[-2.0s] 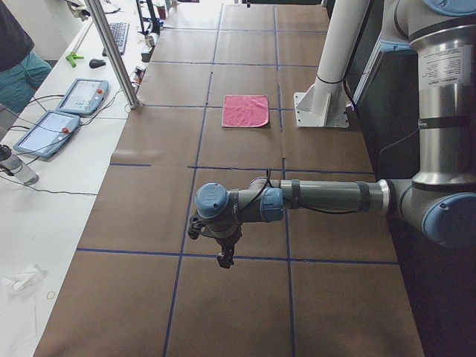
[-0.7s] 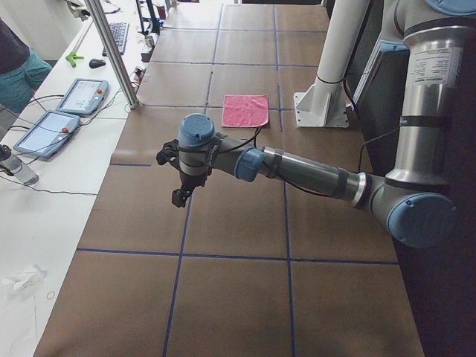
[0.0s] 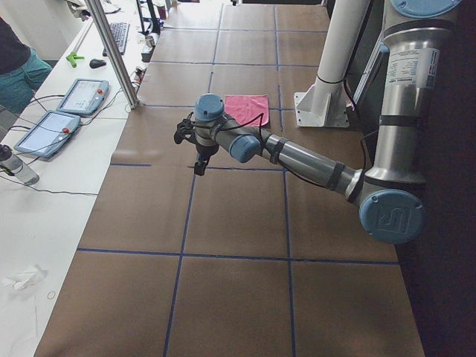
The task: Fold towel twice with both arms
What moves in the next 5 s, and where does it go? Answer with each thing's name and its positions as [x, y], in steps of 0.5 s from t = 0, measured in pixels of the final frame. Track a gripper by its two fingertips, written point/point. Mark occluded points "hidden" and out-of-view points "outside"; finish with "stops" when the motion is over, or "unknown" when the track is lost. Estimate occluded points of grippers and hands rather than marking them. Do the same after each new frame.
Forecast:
robot's left gripper: [201, 174]/[211, 155] [220, 150]/[224, 132] [244, 133]/[244, 118] [260, 127]/[259, 114] [263, 128]/[261, 119] [267, 128]/[265, 120] [267, 127]/[266, 123] [266, 124]/[266, 124] stops
robot's right gripper: [234, 5]/[231, 1] [234, 23]/[233, 20] [240, 48]/[241, 43] [249, 69]/[251, 63] [258, 81]/[261, 75] [261, 84]/[264, 78] [262, 84]/[265, 78] [263, 86]/[266, 81] [263, 93]/[266, 87] [263, 95]/[266, 90] [263, 96]/[266, 91]

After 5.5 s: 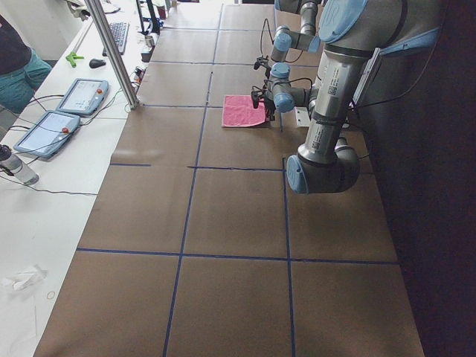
robot's left gripper: [266, 122]/[266, 122] [266, 122]/[266, 122] [266, 121]/[266, 121] [268, 115]/[268, 115] [273, 105]/[273, 105] [268, 109]/[268, 109] [255, 115]/[255, 114] [245, 118]/[245, 118] [240, 121]/[240, 119] [235, 123]/[235, 112] [238, 127]/[239, 114]
robot's right gripper: [264, 97]/[267, 93] [264, 98]/[267, 94] [267, 96]/[267, 96] [265, 90]/[265, 90] [268, 76]/[268, 76] [267, 80]/[267, 80] [256, 89]/[256, 89] [249, 91]/[249, 91] [243, 94]/[243, 93] [234, 88]/[237, 82] [227, 68]/[229, 60]

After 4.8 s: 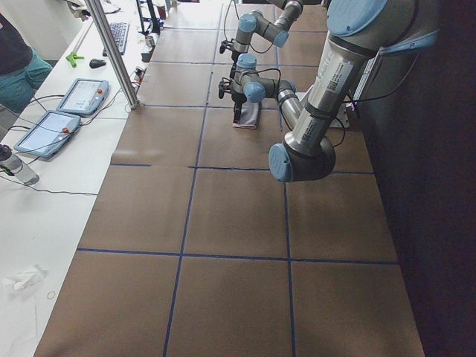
pink and grey towel: [246, 112] [246, 112] [246, 112] [246, 111] [246, 111] [246, 111] [246, 109] [246, 106] [245, 104] [244, 102] [243, 99]
robot's left gripper: [235, 124]/[236, 111] [243, 130]/[243, 116] [252, 128]/[251, 119] [255, 129]/[253, 121] [255, 129]/[254, 121] [255, 127]/[254, 124] [255, 124]/[255, 123] [255, 114]/[255, 114] [252, 102]/[251, 102] [248, 95]/[248, 95] [247, 92]/[247, 91]
robot's right gripper: [230, 79]/[234, 70] [223, 56]/[224, 48] [222, 49]/[222, 42] [222, 49]/[222, 41] [222, 49]/[222, 41] [222, 49]/[222, 41] [221, 49]/[222, 41] [221, 42]/[220, 34] [221, 36]/[221, 29] stops

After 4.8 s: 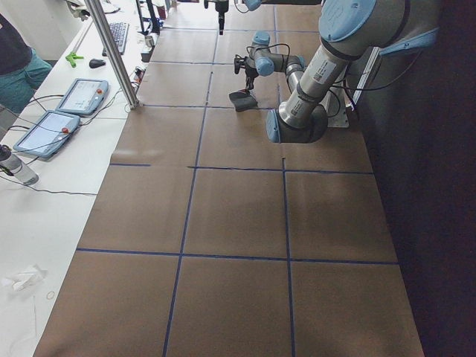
robot's left gripper: [247, 93]/[247, 92] [247, 90]/[247, 90] [247, 87]/[247, 86] [246, 84]/[246, 80] [243, 83]/[243, 72] [236, 92]/[239, 81] [223, 121]/[232, 109] [211, 169]/[222, 151] [219, 233]/[228, 209] [229, 260]/[236, 233] [232, 263]/[238, 236]
robot's right gripper: [221, 35]/[221, 27] [221, 34]/[221, 26] [221, 34]/[220, 26] [221, 34]/[221, 26] [221, 34]/[221, 26] [221, 30]/[220, 22] [227, 12]/[224, 5] [240, 4]/outside [245, 3]/outside stops

